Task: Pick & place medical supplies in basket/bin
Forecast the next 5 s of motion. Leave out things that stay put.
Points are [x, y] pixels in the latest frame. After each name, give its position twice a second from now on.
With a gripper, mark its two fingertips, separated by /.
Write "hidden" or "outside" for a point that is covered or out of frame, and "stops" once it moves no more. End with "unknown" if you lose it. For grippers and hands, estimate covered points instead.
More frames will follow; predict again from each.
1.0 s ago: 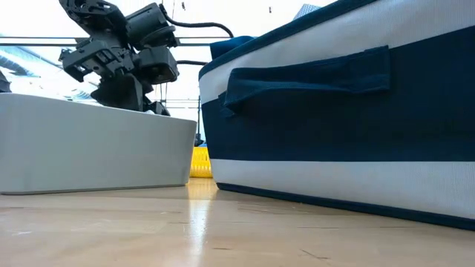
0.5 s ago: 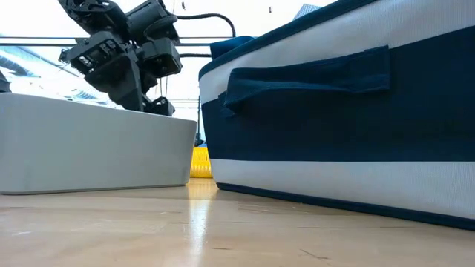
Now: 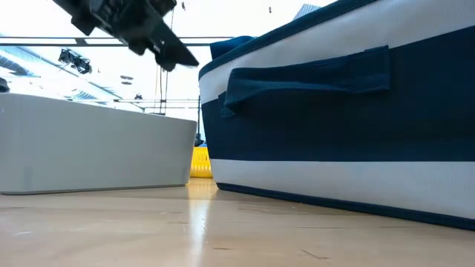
robot's left gripper: [197, 66]/[177, 44] [177, 56]/[166, 39] [152, 82]/[141, 67] [141, 80]/[131, 68] [135, 75]/[125, 60] [136, 90]/[128, 78] [137, 91]/[129, 81] [137, 89]/[127, 78] [138, 80]/[128, 68] stops
robot's right gripper: [376, 62]/[376, 62] [376, 62]/[376, 62] [376, 62]/[376, 62] [375, 62]/[375, 62] [375, 63]/[375, 63] [373, 89]/[373, 89] [369, 85]/[368, 85] [368, 78]/[368, 79] stops

